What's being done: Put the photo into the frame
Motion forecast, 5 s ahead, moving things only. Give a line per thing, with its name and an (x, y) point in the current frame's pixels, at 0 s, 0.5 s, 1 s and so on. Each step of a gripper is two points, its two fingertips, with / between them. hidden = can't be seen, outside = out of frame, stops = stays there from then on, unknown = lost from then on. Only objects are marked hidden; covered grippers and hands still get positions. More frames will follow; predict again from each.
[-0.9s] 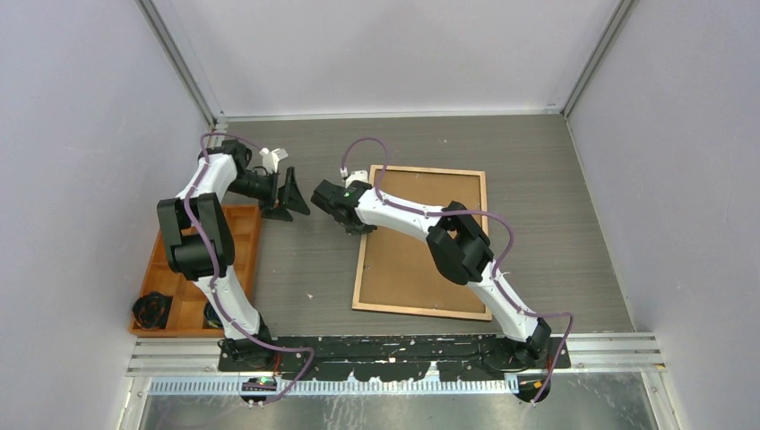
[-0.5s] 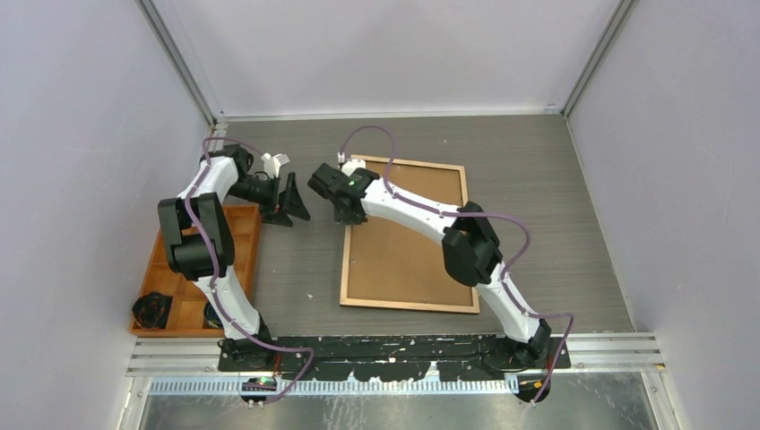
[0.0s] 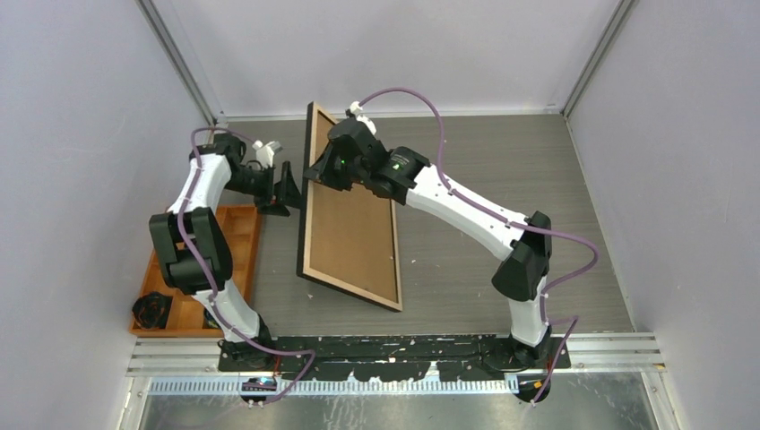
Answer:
picture frame with landscape photo: (350, 213) (356, 199) (369, 197) (382, 196) (392, 196) (407, 196) (415, 200) (395, 212) (372, 222) (373, 225) (380, 234)
robot's left gripper: (290, 214)/(307, 207) (297, 185)/(315, 182) (330, 180)/(350, 182) (353, 176)/(373, 179) (368, 168)/(388, 172) (366, 179)/(386, 184) (325, 215)/(344, 219) (309, 222)/(327, 229) (292, 232)/(309, 238) stops
robot's right gripper: (311, 174)/(314, 176) (323, 158)/(325, 160) (345, 150)/(351, 156) (371, 159)/(387, 171) (383, 175)/(405, 183) (406, 193)/(424, 195) (442, 208)/(452, 209) (426, 234)/(435, 235) (417, 245)/(424, 248) (418, 249)/(425, 252) (424, 260)/(434, 266)

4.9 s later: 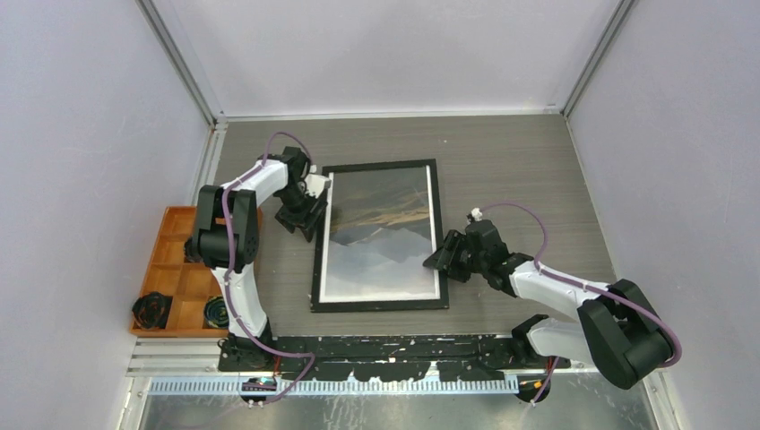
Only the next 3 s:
robot's left gripper: (295, 232)/(311, 240) (298, 229)/(320, 238) (282, 198)/(310, 204) (271, 203)/(301, 208) (273, 210)/(303, 213) (278, 214)/(308, 221) (268, 204)/(299, 206)
robot's right gripper: (426, 263)/(438, 270) (439, 251)/(467, 265) (498, 208)/(531, 222) (532, 207)/(560, 228) (513, 206)/(544, 220) (508, 201)/(539, 213) (508, 201)/(539, 213)

